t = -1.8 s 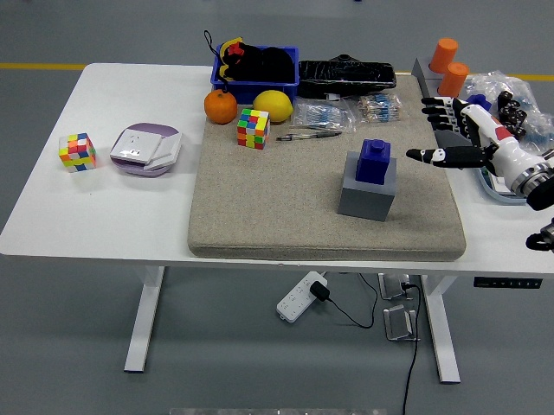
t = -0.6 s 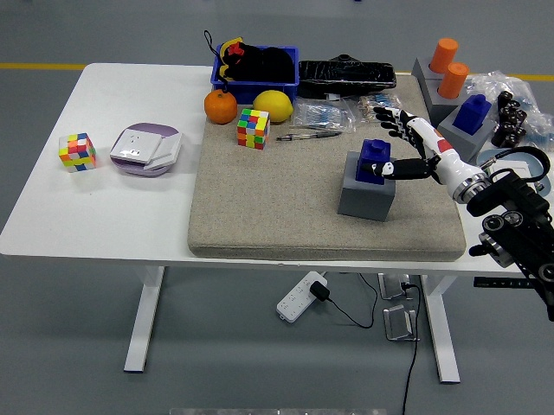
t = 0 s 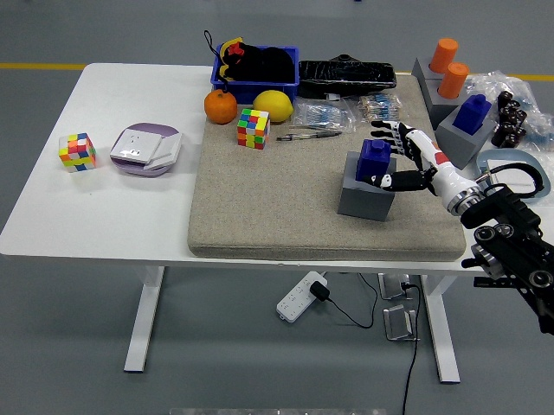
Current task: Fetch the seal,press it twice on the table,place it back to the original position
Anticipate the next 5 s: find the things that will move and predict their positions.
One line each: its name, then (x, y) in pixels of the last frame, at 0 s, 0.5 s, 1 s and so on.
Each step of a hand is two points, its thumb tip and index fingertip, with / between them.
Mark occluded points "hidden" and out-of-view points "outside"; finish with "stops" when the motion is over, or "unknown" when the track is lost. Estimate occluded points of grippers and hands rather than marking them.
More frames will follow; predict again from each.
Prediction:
blue block seal: (372, 163) (372, 163) (373, 161) (376, 154) (390, 128) (416, 158) (423, 184) (410, 197) (414, 183) (414, 147) (390, 138)
black and white robot hand: (364, 178)/(372, 124) (368, 178)/(371, 132) (372, 174)/(372, 131) (377, 166)/(375, 125) (392, 144)/(390, 99) (416, 171)/(417, 130) (423, 195)/(425, 158) (409, 208)/(410, 172) (413, 195)/(415, 159) (414, 162)/(415, 121) (391, 152)/(390, 110)

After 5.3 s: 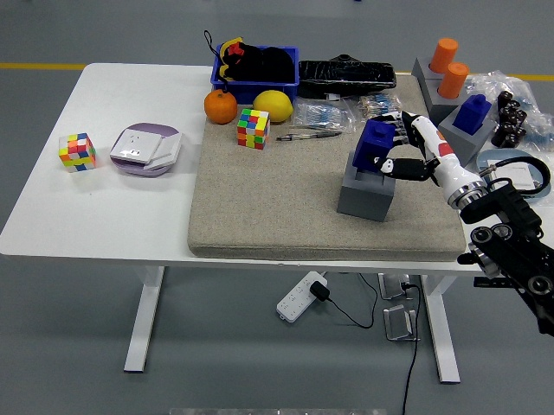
blue block seal: (373, 147) (375, 156) (375, 160) (374, 163) (372, 163) stops
black and white robot hand: (375, 160)/(372, 118) (377, 169)/(373, 129) (377, 172)/(373, 132) (376, 175)/(371, 135) (374, 176)/(369, 137) (371, 176)/(366, 137) (370, 176)/(365, 138) (368, 178)/(366, 135) (359, 180)/(368, 131) (356, 167)/(375, 126) (386, 157)/(407, 118)

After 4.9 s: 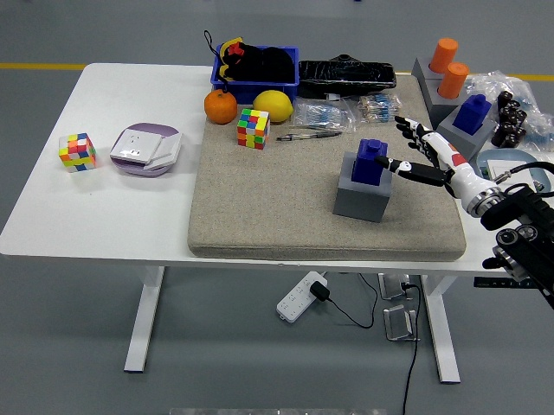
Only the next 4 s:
black and white robot hand: (376, 159)/(396, 118) (431, 149)/(457, 114) (474, 143)/(500, 111) (492, 142)/(510, 110) (492, 140)/(509, 109) (493, 142)/(509, 112) (492, 145)/(507, 117) stops

